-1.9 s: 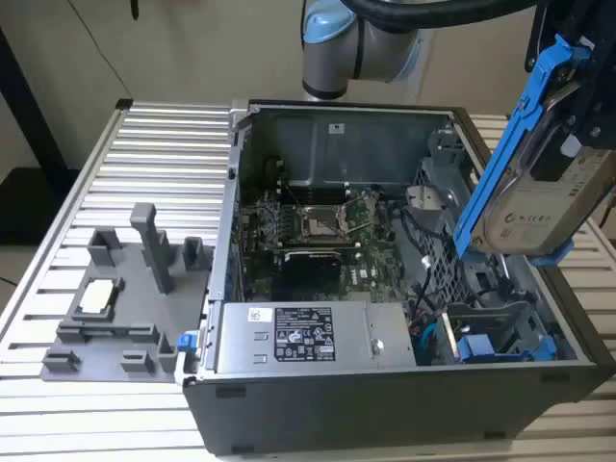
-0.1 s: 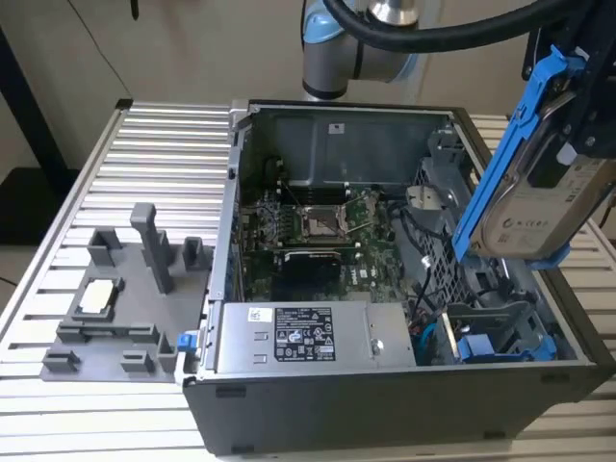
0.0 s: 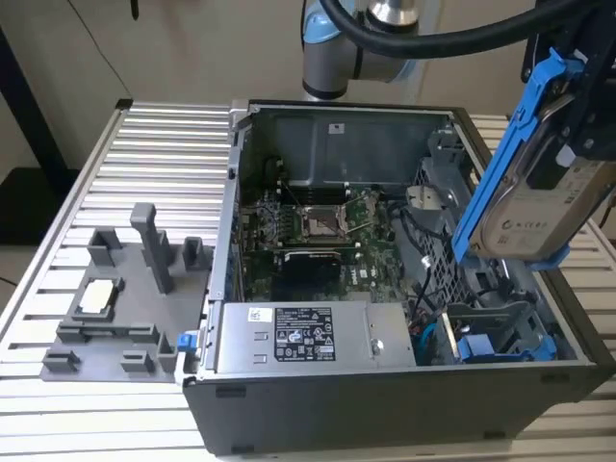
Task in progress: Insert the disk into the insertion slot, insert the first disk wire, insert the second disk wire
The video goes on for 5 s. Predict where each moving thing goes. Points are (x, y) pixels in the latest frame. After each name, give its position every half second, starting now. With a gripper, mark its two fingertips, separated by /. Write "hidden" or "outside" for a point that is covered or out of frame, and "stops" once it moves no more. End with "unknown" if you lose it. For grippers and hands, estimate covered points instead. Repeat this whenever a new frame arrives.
hard disk in blue caddy: (549, 178) (545, 186) (544, 194) (544, 202) (545, 210) (544, 218) (542, 228) (541, 235) (540, 237) (537, 244) (533, 251)
gripper: (510, 178)/(520, 195) (508, 184)/(517, 201) (507, 191)/(516, 208) (507, 197)/(516, 214) (508, 204)/(517, 221) (508, 211)/(517, 228) (507, 219)/(516, 236) (505, 225)/(514, 242) (505, 226)/(514, 243) (503, 231)/(512, 248) (500, 237)/(509, 254)

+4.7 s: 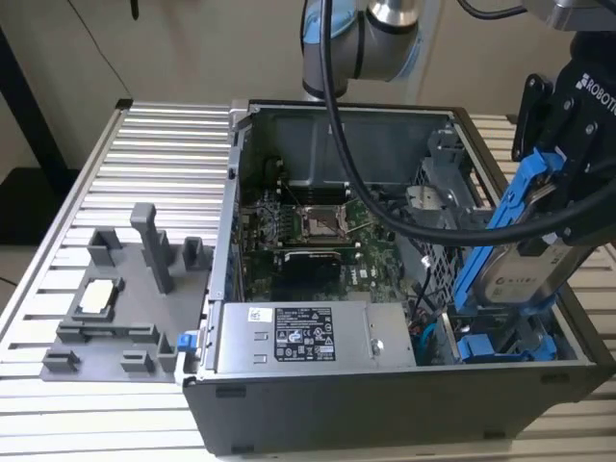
hard disk in blue caddy: (535, 246) (532, 254) (528, 260) (526, 265) (525, 271) (524, 277) (519, 283) (515, 288) (511, 294) stops
gripper: (502, 233)/(511, 250) (499, 239)/(508, 256) (496, 244)/(505, 261) (495, 248)/(504, 265) (494, 253)/(503, 270) (492, 259)/(501, 276) (489, 264)/(497, 281) (485, 267)/(493, 284) (481, 272)/(489, 289) stops

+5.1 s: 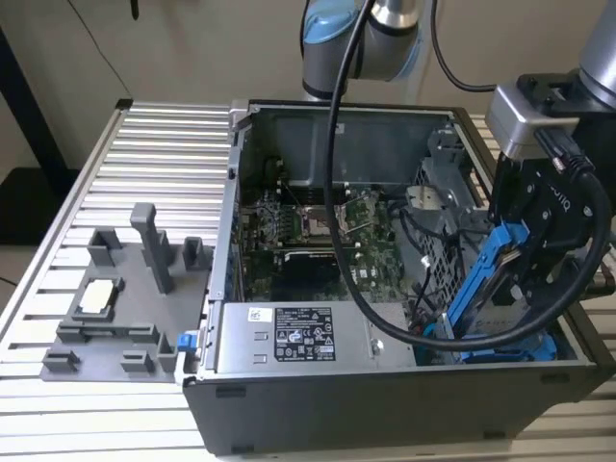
hard disk in blue caddy: (508, 297) (498, 316) (492, 328) stops
gripper: (479, 275)/(486, 292) (478, 272)/(488, 295) (484, 263)/(494, 286) (492, 251)/(503, 274) (495, 251)/(506, 274) (508, 251)/(520, 274) (520, 249)/(533, 272) (518, 248)/(532, 270) (511, 239)/(525, 261) (503, 240)/(516, 261) (502, 239)/(515, 260)

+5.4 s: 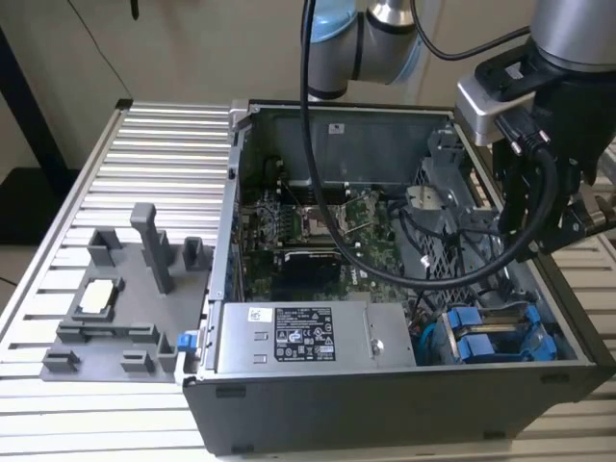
gripper: (501, 238)/(514, 258) (501, 238)/(514, 258) (502, 240)/(513, 256) (505, 245)/(509, 251) (505, 245)/(509, 251) (505, 245)/(509, 251) (507, 246)/(511, 252) (508, 248)/(512, 254) (505, 250)/(509, 256) stops

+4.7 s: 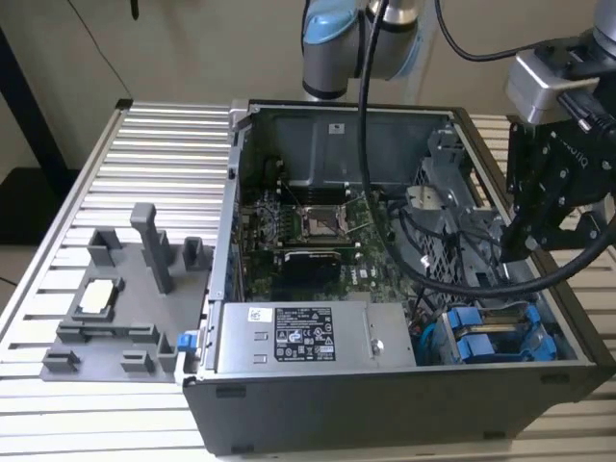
gripper: (503, 252)/(507, 258) (509, 253)/(513, 260) (514, 255)/(518, 261) (514, 255)/(517, 262) (514, 263)/(517, 269) (516, 271)/(519, 278) (516, 273)/(519, 279) (515, 273)/(519, 280) (515, 278)/(518, 285) (511, 283)/(514, 290) (508, 286)/(511, 293)

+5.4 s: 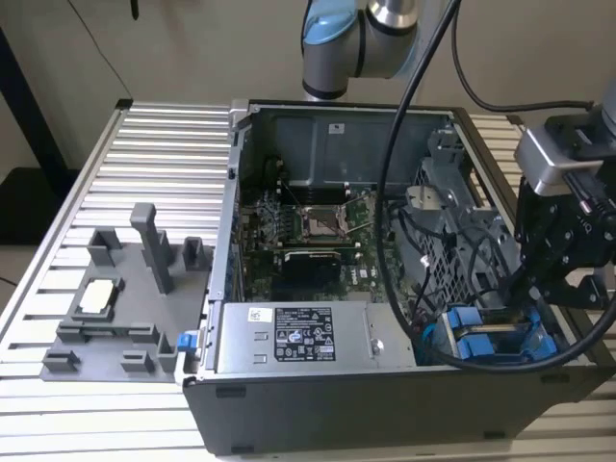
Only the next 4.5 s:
gripper: (507, 289)/(510, 296) (505, 293)/(509, 300) (504, 295)/(507, 301) (503, 296)/(506, 303) (501, 299)/(504, 306) (499, 299)/(504, 309) (507, 288)/(512, 300) (517, 274)/(523, 287) (527, 262)/(533, 275) (525, 259)/(531, 271)

